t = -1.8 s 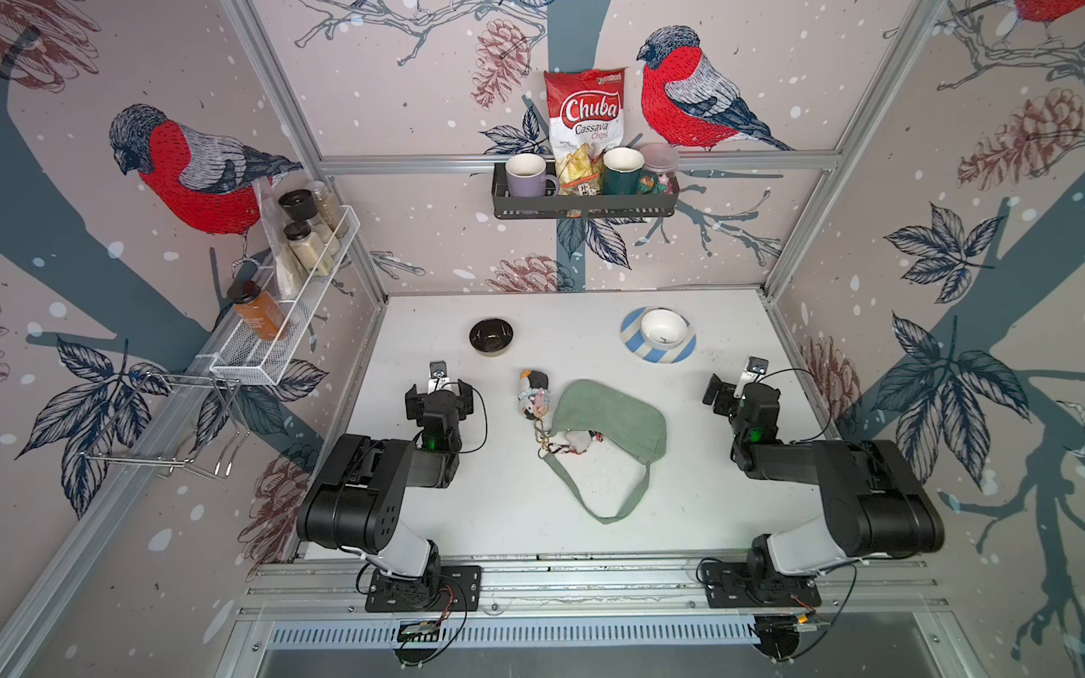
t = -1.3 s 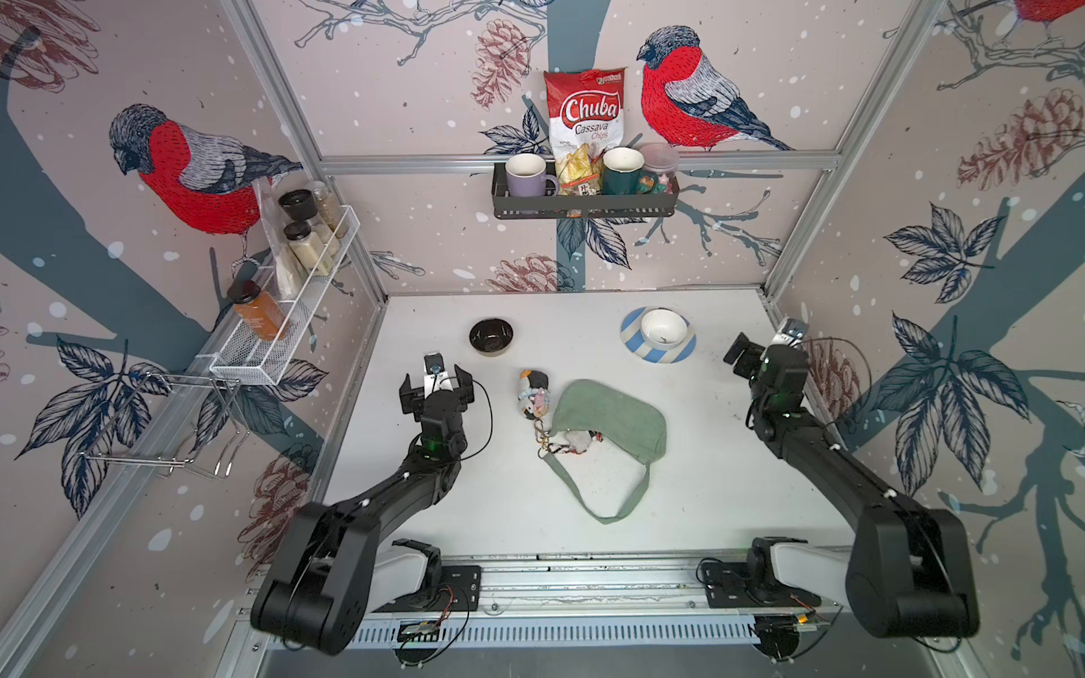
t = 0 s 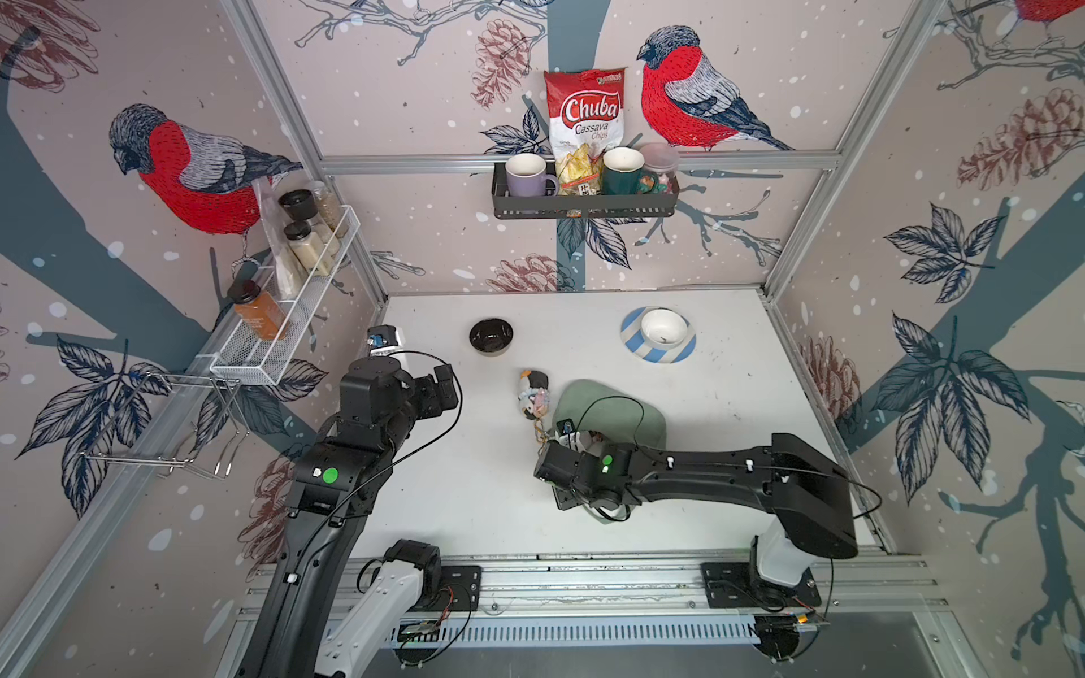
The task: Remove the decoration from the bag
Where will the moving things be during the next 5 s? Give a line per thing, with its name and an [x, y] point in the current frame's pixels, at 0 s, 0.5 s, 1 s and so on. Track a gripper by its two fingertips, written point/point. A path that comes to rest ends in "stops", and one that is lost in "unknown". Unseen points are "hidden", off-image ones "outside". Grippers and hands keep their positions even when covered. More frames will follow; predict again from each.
green fabric shoulder bag: [607, 434] [607, 434] [607, 434] [607, 431] [642, 427] [674, 446] [683, 479] [678, 480] [671, 469] [663, 458] [652, 454]
grey penguin plush keychain: [534, 395] [534, 395] [534, 395] [536, 399] [604, 454] [615, 431] [622, 413] [627, 410] [627, 402] [625, 390] [613, 377]
red and white kitty plush keychain: [578, 441] hidden hidden hidden [648, 439] [641, 428] [643, 442] [639, 439] [637, 423] [634, 408] [623, 406]
robot's left gripper: [397, 377]/[449, 368] [404, 380]/[454, 372] [407, 381]/[457, 372] [420, 377]/[468, 371] [480, 371]/[520, 379] [587, 394]/[624, 430] [605, 388]/[632, 416] [634, 404]/[647, 421] [645, 401]/[659, 419] [635, 385]/[656, 406] [630, 369]/[634, 372]
robot's right gripper: [558, 486]/[583, 477] [560, 497]/[575, 492] [569, 497]/[588, 491] [578, 467]/[579, 467] [639, 386]/[641, 386] [668, 371]/[670, 371] [674, 372]/[676, 371] [681, 373]/[682, 373] [676, 367]/[677, 366] [667, 363]/[668, 363] [664, 362]/[664, 362]

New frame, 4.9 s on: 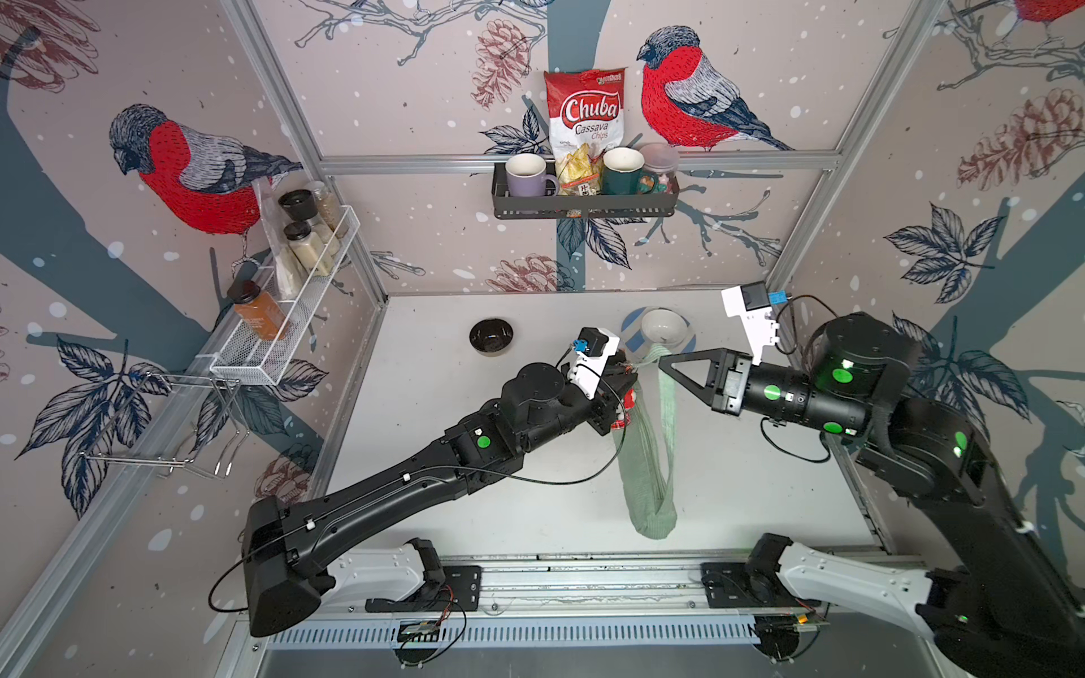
green fabric shoulder bag: [648, 454] [671, 454] [645, 459] [618, 465] [606, 470] [615, 475] [632, 467] [629, 455] stops
grey penguin plush keychain: [615, 376] [605, 380] [606, 374] [607, 369] [605, 370] [601, 378] [595, 376] [587, 373] stops
red and white kitty plush keychain: [622, 405] [626, 412] [613, 412] [601, 412] [599, 417] [613, 431] [614, 426] [597, 413] stops
robot's left gripper: [629, 370]/[636, 376] [633, 372]/[635, 374] [627, 369]/[628, 371] [633, 384]/[633, 386] [634, 386]/[634, 388] [634, 391]/[634, 393] [630, 391]/[630, 393] [616, 373]/[617, 375] stops
robot's right gripper: [661, 362]/[662, 362] [684, 375]/[692, 369] [681, 394]/[696, 372] [623, 402]/[639, 363] [620, 396]/[630, 365] [619, 392]/[626, 370] [623, 388]/[632, 364] [619, 401]/[633, 367] [614, 368]/[634, 347] [607, 374]/[624, 359] [623, 369]/[624, 367]

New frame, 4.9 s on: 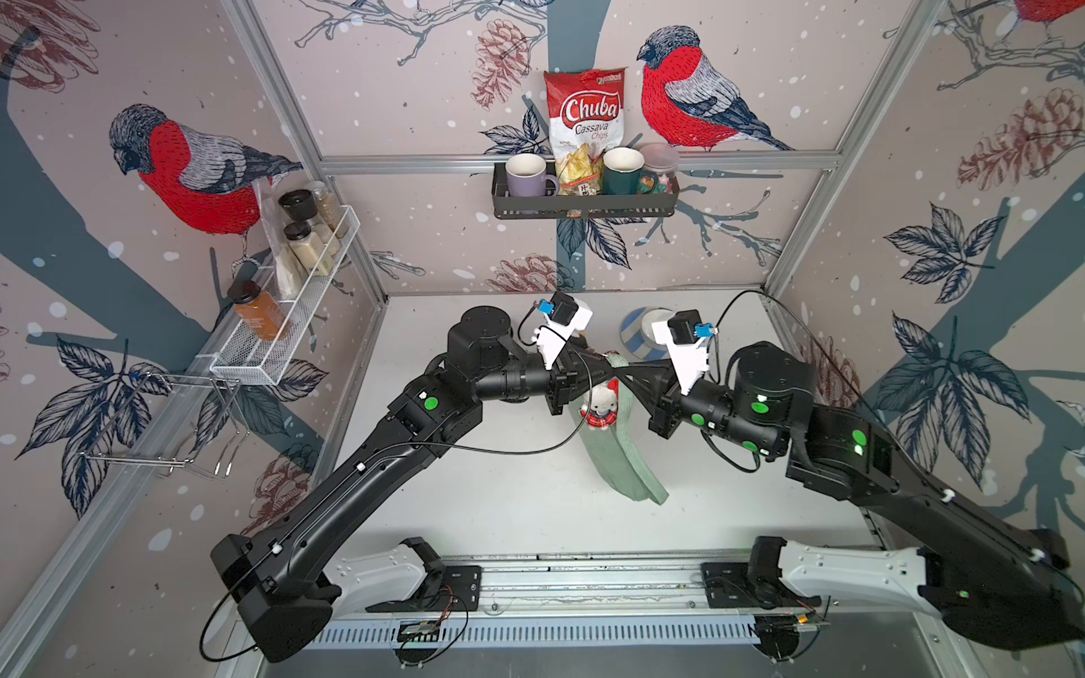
green fabric shoulder bag: [622, 446] [643, 459] [665, 473] [669, 462] [675, 458] [670, 453] [662, 433] [663, 438] [670, 468] [670, 458] [660, 431]
grey penguin plush keychain: [585, 371] [593, 373] [600, 375] [606, 368] [599, 363] [589, 360] [579, 343] [590, 342] [615, 359] [606, 352] [613, 328]
red and white kitty plush keychain: [600, 405] [610, 414] [621, 422] [630, 418] [631, 416] [628, 413] [612, 388] [610, 384] [624, 402] [631, 393] hidden
robot's left gripper: [613, 366]/[615, 368] [619, 380]/[620, 382] [597, 381]/[611, 410] [607, 377]/[631, 414] [612, 352]/[639, 382] [621, 346]/[655, 379] [609, 336]/[628, 349] [583, 331]/[599, 341] [599, 356]/[624, 381] [625, 350]/[657, 380] [618, 331]/[648, 350]
robot's right gripper: [618, 370]/[619, 368] [642, 374]/[643, 373] [650, 368]/[651, 367] [657, 356]/[658, 355] [648, 350]/[649, 350] [643, 346]/[644, 345] [642, 338]/[642, 337] [650, 342]/[650, 341] [653, 345]/[653, 344] [648, 337]/[648, 336] [653, 323]/[654, 323]

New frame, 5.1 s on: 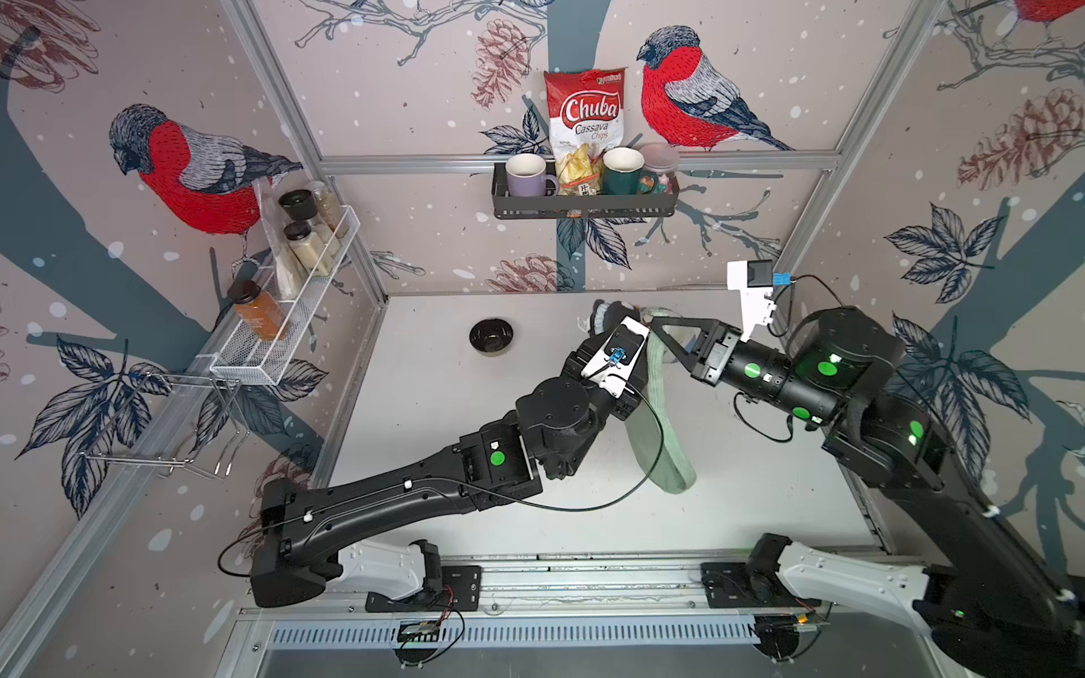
green fabric shoulder bag: [658, 425] [668, 455] [645, 430] [629, 429] [617, 454] [577, 460] [588, 463] [593, 463] [600, 467] [606, 472] [592, 469]
grey penguin plush keychain: [615, 322] [611, 335] [594, 331] [592, 331] [617, 359] [639, 393] [653, 402] [663, 405] [667, 405] [671, 405] [659, 402]
red and white kitty plush keychain: hidden [632, 390] [603, 373] [583, 377] [583, 408] [590, 409] [598, 414] [615, 407] stops
robot's left gripper: [618, 329]/[648, 347] [629, 324]/[664, 349] [641, 317]/[643, 319] [599, 303]/[601, 305] [624, 353]/[625, 356] [627, 373]/[627, 376] [633, 377]/[633, 380] [632, 371]/[637, 408] [626, 375]/[641, 417] [618, 364]/[635, 403] [626, 364]/[641, 407]
robot's right gripper: [653, 322]/[654, 322] [653, 320]/[653, 320] [646, 318]/[647, 319] [667, 303]/[672, 297] [655, 352]/[652, 316] [645, 362]/[634, 335] [633, 376]/[630, 368] [639, 373]/[638, 369] stops

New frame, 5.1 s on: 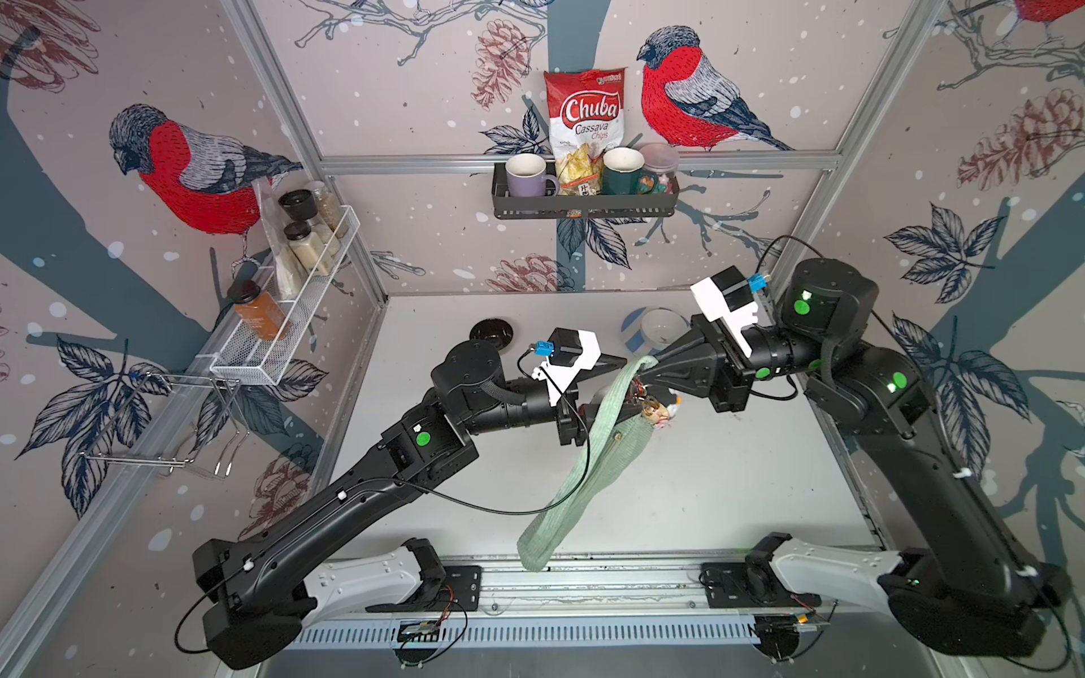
green fabric shoulder bag: [588, 468] [605, 476] [604, 473] [602, 468] [595, 461] [588, 449] [597, 450] [603, 469] [607, 486] [603, 477] [602, 474]
grey penguin plush keychain: [656, 402] [665, 405] [658, 400] [652, 397] [653, 399] [668, 408] [665, 405] [667, 409] [667, 418] [663, 414] [676, 421]
robot's left gripper: [627, 365]/[640, 407] [624, 362]/[639, 401] [622, 361]/[639, 403] [621, 364]/[635, 393] [622, 365]/[633, 389] [629, 377]/[633, 387] [631, 379]/[633, 383] [627, 370]/[639, 398] [639, 387]/[646, 419] [636, 384]/[645, 415] [636, 385]/[644, 409]

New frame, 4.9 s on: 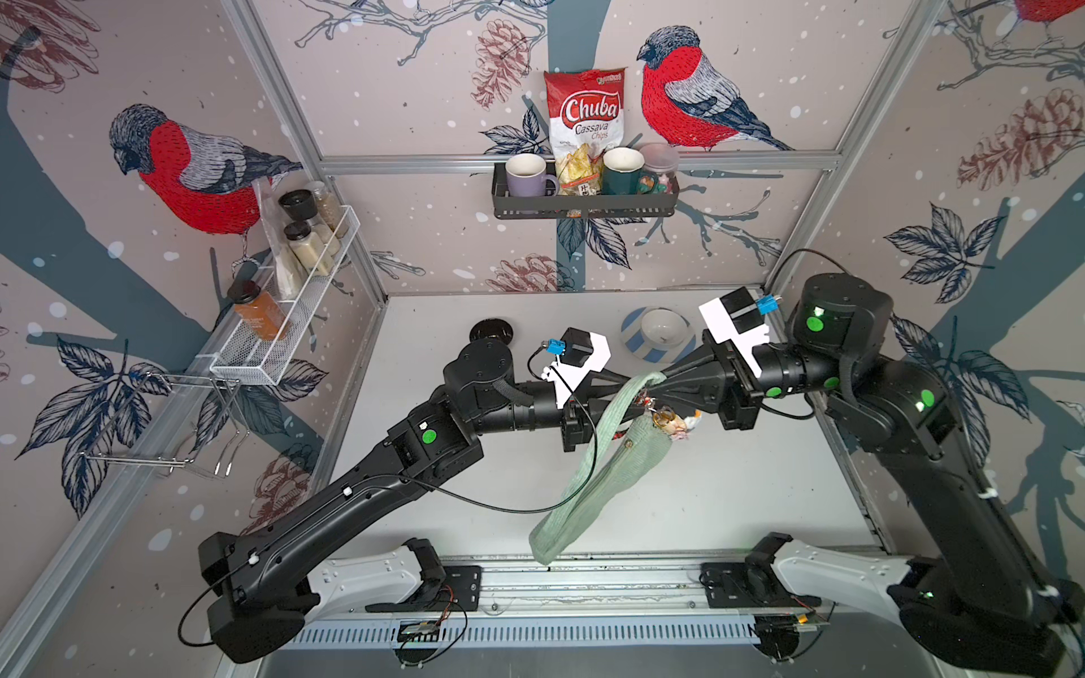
green fabric shoulder bag: [602, 473] [600, 478] [600, 468] [593, 462] [586, 456] [582, 452] [583, 448] [575, 441] [571, 439] [587, 455] [587, 411]
grey penguin plush keychain: [675, 419] [681, 432] [671, 417] [659, 409] [647, 401] [635, 394] [628, 385] [619, 377] [613, 375] [627, 401] [644, 389]
red and white kitty plush keychain: [622, 422] [619, 427] [621, 419] [609, 410] [597, 400] [590, 395] hidden hidden hidden [587, 356] hidden
robot's left gripper: [636, 385]/[643, 408] [638, 388]/[644, 408] [642, 397]/[642, 399] [637, 388]/[637, 390] [627, 376]/[629, 378] [614, 367]/[616, 368] [606, 359]/[607, 360] [607, 348]/[609, 349] [596, 352]/[597, 353] [582, 337]/[584, 338] [533, 364]/[535, 364]
robot's right gripper: [648, 389]/[647, 386] [647, 390]/[646, 387] [646, 387]/[646, 384] [643, 381]/[643, 378] [618, 378]/[619, 374] [610, 366]/[610, 364] [606, 352]/[607, 350] [615, 337]/[616, 335] [601, 343]/[602, 342] [614, 383]/[614, 381] [631, 359]/[632, 357]

